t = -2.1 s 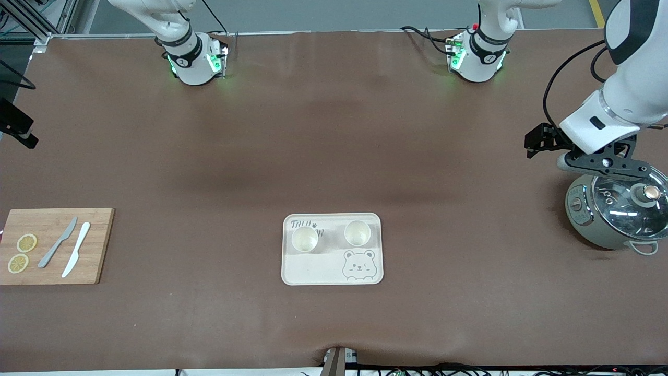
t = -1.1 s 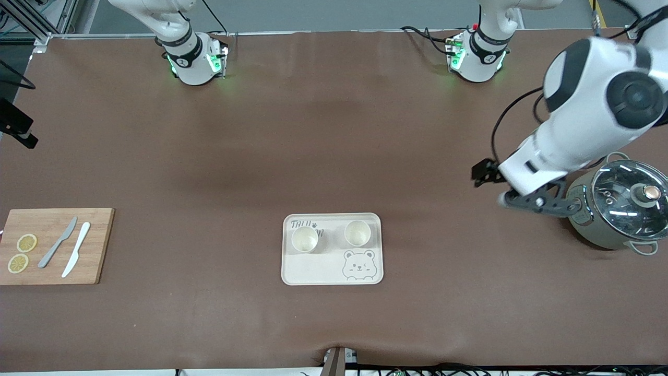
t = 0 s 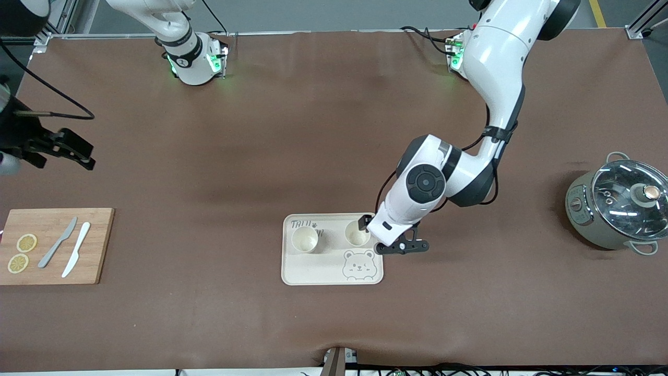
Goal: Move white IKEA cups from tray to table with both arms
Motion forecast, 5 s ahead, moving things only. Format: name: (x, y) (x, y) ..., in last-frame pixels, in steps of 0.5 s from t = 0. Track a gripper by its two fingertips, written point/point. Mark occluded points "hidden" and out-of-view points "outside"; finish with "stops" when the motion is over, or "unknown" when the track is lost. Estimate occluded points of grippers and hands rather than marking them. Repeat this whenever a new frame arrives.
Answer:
white cup: (357, 233) (357, 233) (357, 233) (357, 233) (357, 233) (357, 233) (394, 221) (439, 202) (465, 179) stops
robot's left gripper: (367, 229)/(398, 228) (359, 231)/(389, 229) (357, 229)/(385, 227) (356, 227)/(384, 225) (362, 228)/(377, 226) (368, 229)/(370, 228) (401, 219)/(404, 218) (453, 208)/(456, 208) (476, 182)/(479, 183) stops
robot's right gripper: (48, 165)/(93, 167) (118, 195)/(157, 201) (200, 205)/(235, 213) (232, 212)/(266, 217) (255, 220)/(287, 225) (272, 224)/(302, 226) (271, 226)/(301, 227) (268, 229)/(298, 230) (273, 238)/(302, 238) stops

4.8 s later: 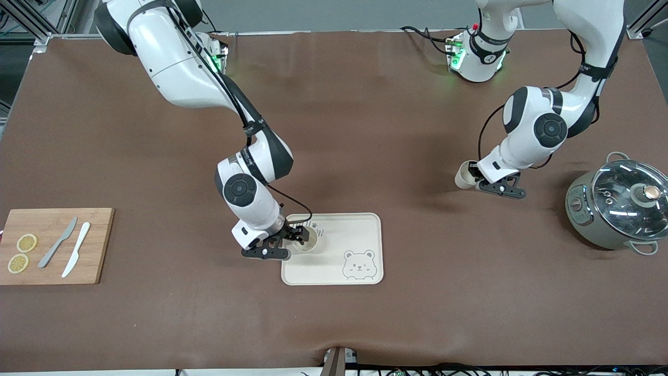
white cup: (305, 239) (305, 239) (305, 239) (304, 239) (302, 239) (298, 237) (248, 226) (173, 216) (125, 213) (140, 224) (154, 230)
robot's left gripper: (476, 179)/(479, 180) (473, 184)/(475, 184) (472, 186)/(474, 187) (468, 179)/(487, 185) (494, 161)/(527, 169) (517, 188)/(555, 188) (555, 173)/(598, 173) (557, 162)/(602, 162) (560, 132)/(608, 134) (554, 134)/(599, 136) (563, 137)/(609, 138)
robot's right gripper: (274, 241)/(302, 242) (275, 241)/(303, 242) (280, 242)/(300, 243) (290, 243)/(297, 243) (293, 244)/(294, 244) (289, 242)/(290, 242) (237, 229)/(238, 229) (151, 218)/(152, 217) (110, 222)/(112, 222) (131, 230)/(132, 230) (146, 236)/(147, 235)

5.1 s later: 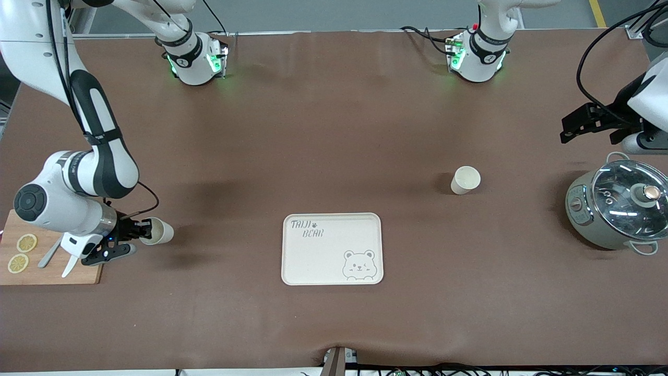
robot's left gripper: (563, 140)/(609, 140) (567, 144)/(613, 147) (576, 150)/(622, 152) (575, 152)/(621, 154) (575, 154)/(622, 156) (574, 155)/(621, 158) (573, 158)/(619, 161) (573, 159)/(619, 161) (572, 160)/(618, 162) (570, 160)/(617, 163) (562, 161)/(608, 165)
robot's right gripper: (148, 236)/(149, 236) (152, 238)/(153, 237) (154, 239)/(155, 239) (150, 242)/(158, 239) (129, 248)/(156, 239) (92, 228)/(124, 221) (30, 166)/(73, 161) outside/(44, 134) outside/(41, 132) outside/(36, 131) outside/(35, 131)

